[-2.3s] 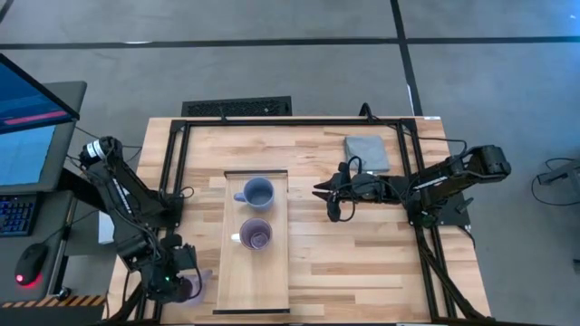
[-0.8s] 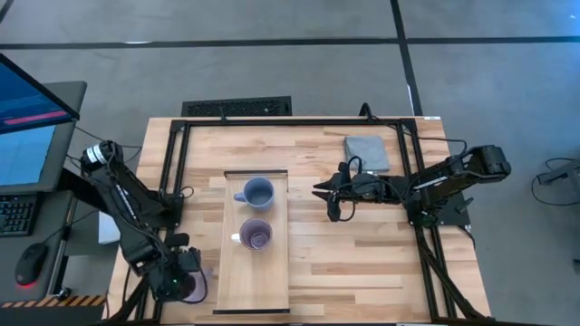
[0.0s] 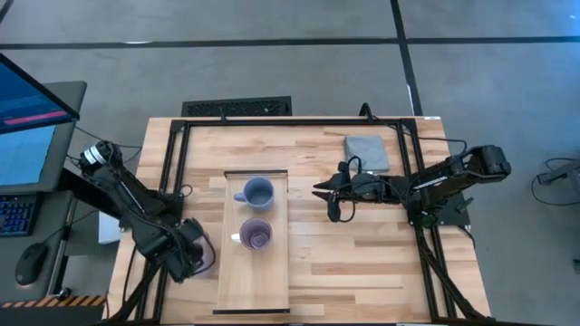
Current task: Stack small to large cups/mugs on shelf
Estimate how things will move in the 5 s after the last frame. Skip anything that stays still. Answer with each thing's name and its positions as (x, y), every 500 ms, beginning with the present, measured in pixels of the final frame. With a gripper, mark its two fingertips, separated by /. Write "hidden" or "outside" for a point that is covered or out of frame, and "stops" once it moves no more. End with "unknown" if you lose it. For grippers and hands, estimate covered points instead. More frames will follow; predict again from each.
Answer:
lavender ribbed mug: (198, 259) (204, 253) (204, 247) (206, 247) (205, 246) (201, 243) stops
robot's left gripper: (189, 245)/(189, 245) (185, 242)/(185, 242) (195, 240)/(196, 240) (199, 244)/(201, 244) (192, 237)/(192, 237) (183, 236)/(183, 236) (179, 239)/(179, 239) (178, 239)/(182, 240) (180, 235)/(187, 237) (183, 232)/(189, 237) (182, 234)/(184, 241)
robot's right gripper: (312, 192)/(314, 186) (312, 192)/(314, 187) (314, 195)/(315, 189) (314, 203)/(314, 197) (314, 204)/(314, 198) (314, 204)/(314, 198) (313, 204)/(314, 198) (313, 203)/(313, 197) (313, 203)/(313, 197) (313, 200)/(313, 195) (312, 193)/(313, 188)

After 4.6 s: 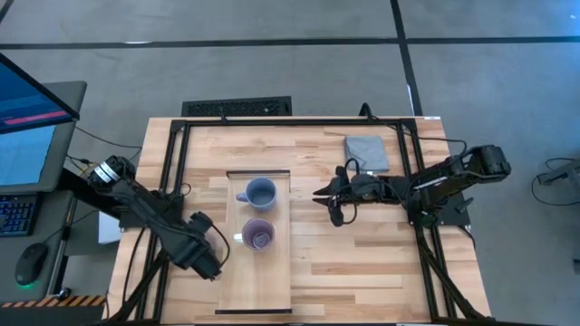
robot's left gripper: (184, 232)/(189, 237) (181, 235)/(183, 242) (183, 240)/(184, 248) (180, 252)/(179, 261) (187, 260)/(186, 269) (178, 245)/(175, 252) (184, 244)/(181, 251) (187, 249)/(184, 256) (188, 244)/(185, 251) (187, 249)/(187, 249) (191, 254)/(191, 254)

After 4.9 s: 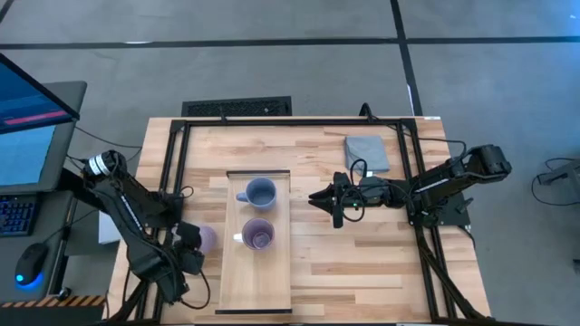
lavender ribbed mug: (199, 239) (193, 248) (190, 259) (208, 276) (232, 281) (243, 281) (253, 283) (253, 287) stops
robot's left gripper: (191, 252)/(191, 253) (185, 262)/(185, 263) (181, 272)/(181, 273) (197, 288)/(197, 289) (219, 293)/(218, 294) (237, 290)/(237, 291) (244, 293)/(244, 294) (244, 296)/(244, 297) (246, 300)/(246, 301) stops

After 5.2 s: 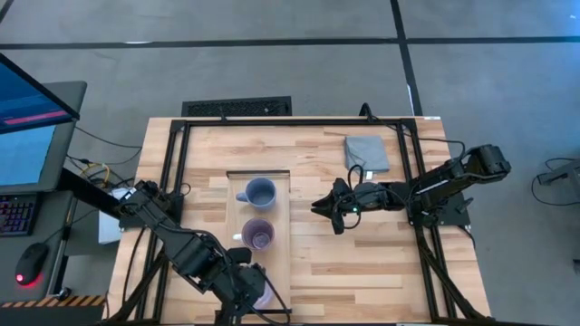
robot's left gripper: (247, 299)/(246, 302) (248, 301)/(247, 304) (249, 300)/(249, 303) (250, 300)/(250, 303) (251, 297)/(249, 305) (255, 292)/(253, 301) stops

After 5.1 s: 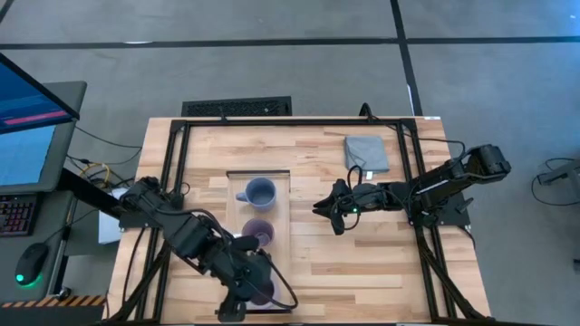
robot's left gripper: (257, 287)/(255, 297) (238, 255)/(236, 266) (191, 275)/(190, 286) (190, 237)/(190, 247) (198, 211)/(199, 220) (201, 178)/(204, 186) (194, 156)/(199, 162) (190, 149)/(196, 154) (181, 139)/(188, 142) (184, 136)/(191, 138) (188, 139)/(196, 142)
robot's right gripper: (313, 211)/(314, 206) (313, 212)/(314, 207) (313, 215)/(313, 211) (310, 217)/(310, 211) (310, 217)/(310, 211) (311, 218)/(311, 212) (310, 203)/(309, 197) (315, 178)/(313, 172) (321, 163)/(320, 158) (323, 165)/(321, 159) (329, 162)/(327, 157)

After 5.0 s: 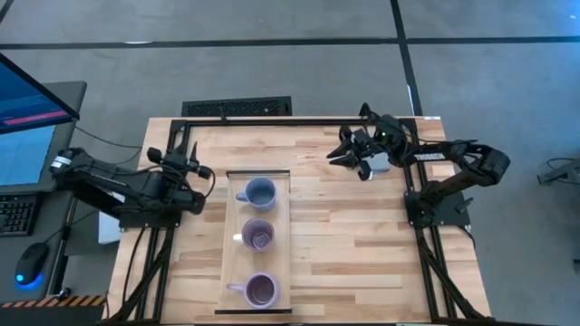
robot's left gripper: (188, 139)/(196, 142) (190, 138)/(198, 141) (189, 136)/(196, 138) (190, 136)/(197, 137) (179, 128)/(186, 128) (180, 126)/(188, 127) (191, 117)/(199, 119) (230, 113)/(235, 119) (211, 110)/(218, 113) (230, 118)/(235, 123) (203, 119)/(208, 123)
robot's right gripper: (329, 162)/(327, 157) (333, 158)/(330, 153) (333, 158)/(330, 153) (333, 158)/(331, 152) (335, 157)/(332, 152) (335, 157)/(332, 152) (336, 154)/(334, 148) (338, 156)/(335, 151) (340, 154)/(338, 149) (344, 153)/(341, 148) (345, 151)/(343, 146)

